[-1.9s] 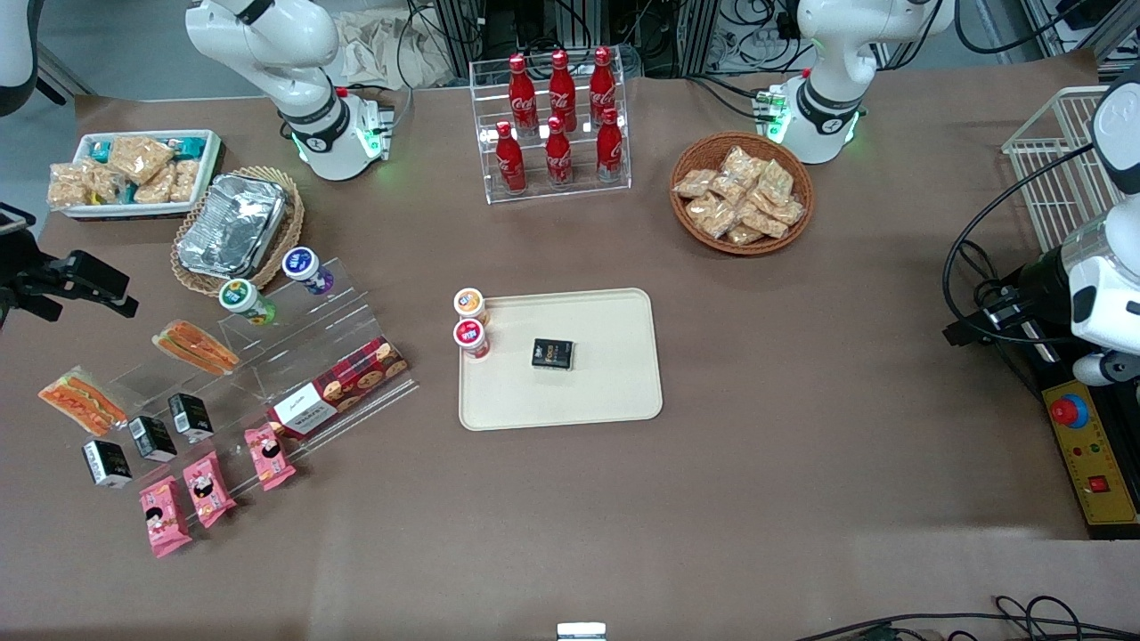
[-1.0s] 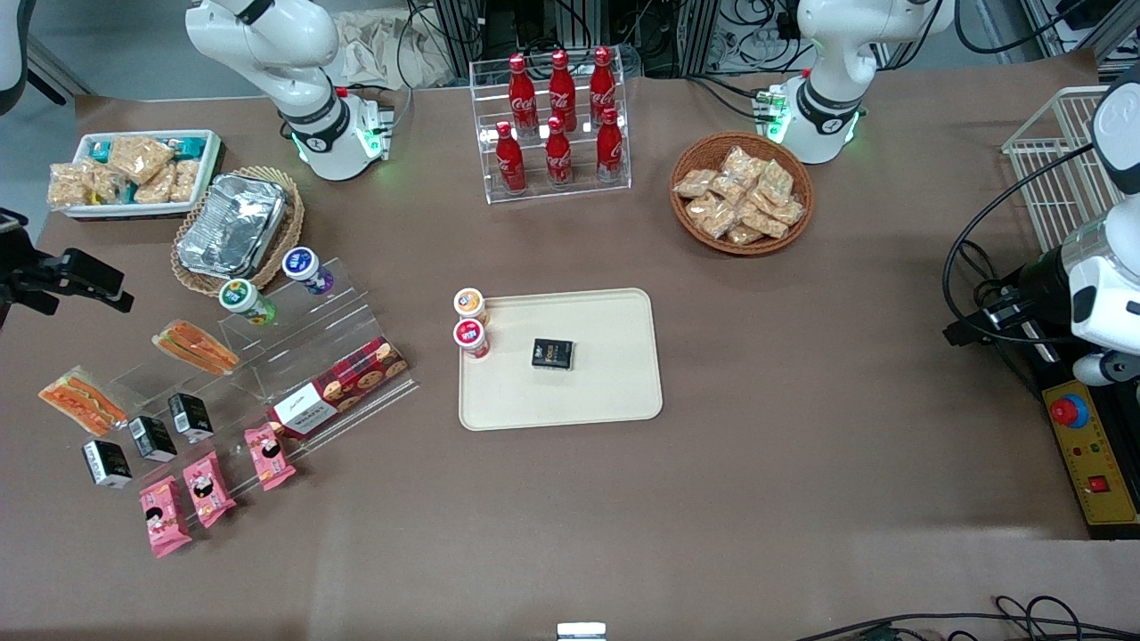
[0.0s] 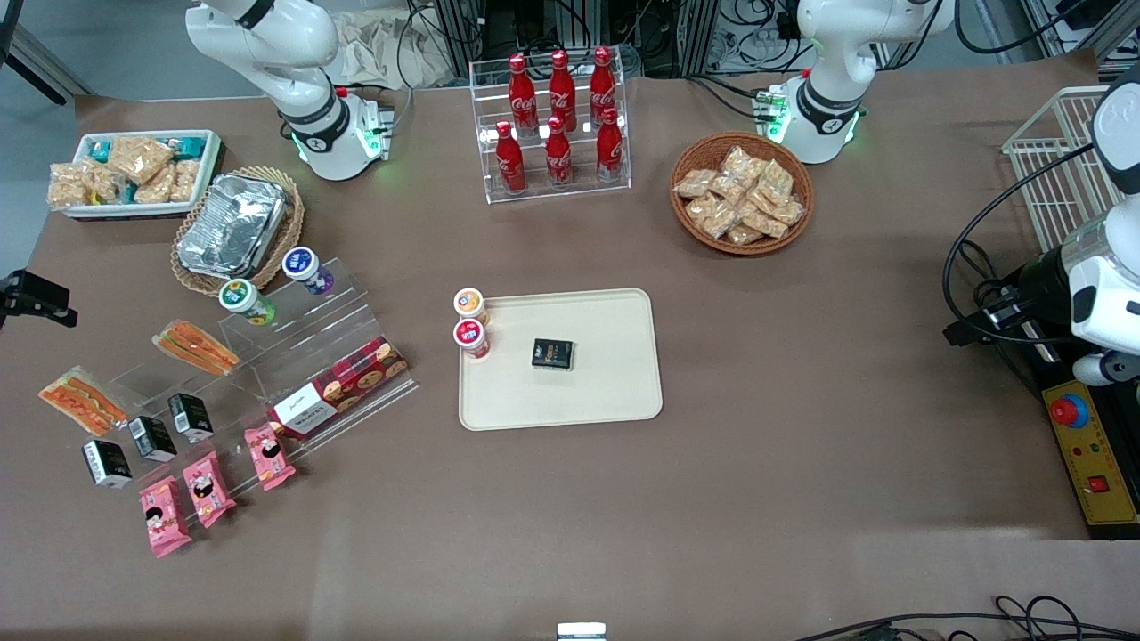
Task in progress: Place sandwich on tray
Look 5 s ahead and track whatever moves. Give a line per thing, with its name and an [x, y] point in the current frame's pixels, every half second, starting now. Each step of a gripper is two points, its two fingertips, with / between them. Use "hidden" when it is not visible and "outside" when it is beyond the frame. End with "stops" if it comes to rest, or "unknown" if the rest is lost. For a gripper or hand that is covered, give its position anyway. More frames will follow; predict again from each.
gripper: outside/[73, 321] [8, 338]/[77, 327] [10, 338]/[78, 328] [0, 347]/[68, 342] [12, 329]/[48, 365] [12, 331]/[35, 376] [9, 348]/[64, 363] [18, 372]/[78, 353] [19, 397]/[76, 364] [43, 402]/[93, 366] [60, 398]/[94, 373]

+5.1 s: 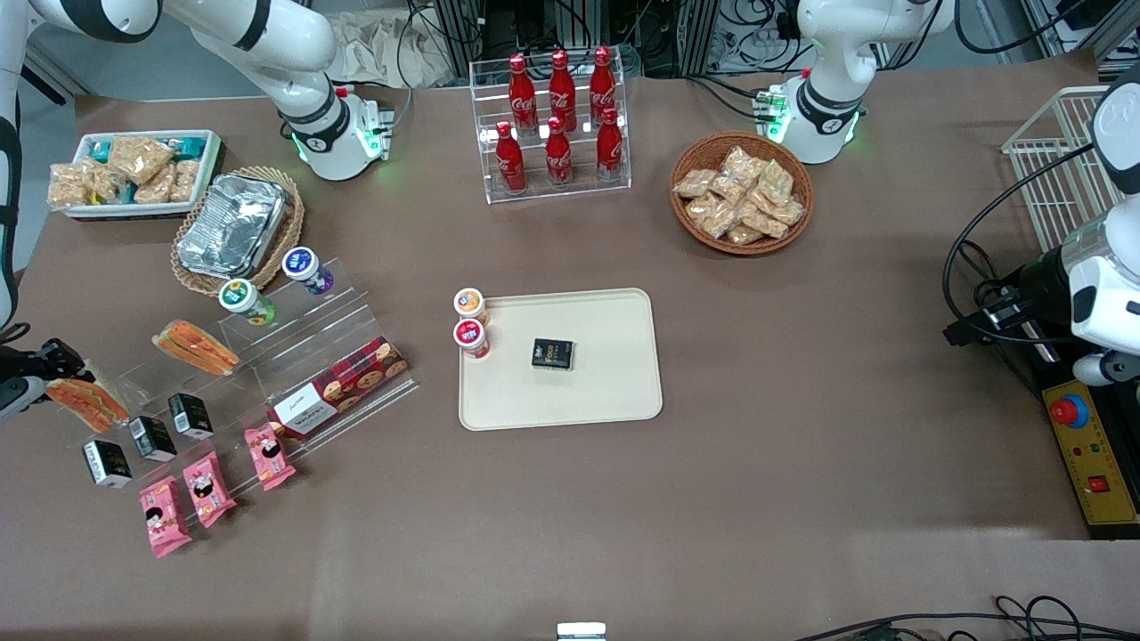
wrapped triangular sandwich: [84, 399] [63, 397] [94, 383] [218, 372] [326, 372] [431, 374] [535, 375] [563, 376] stops
gripper: [66, 395]/[90, 377] [48, 390]/[62, 380] [72, 377]/[88, 365] [185, 361]/[200, 349] [369, 333]/[380, 318] [514, 358]/[520, 344] [556, 365]/[559, 352] [555, 382]/[562, 355] [538, 402]/[553, 354] [441, 395]/[475, 345] [289, 354]/[350, 312]

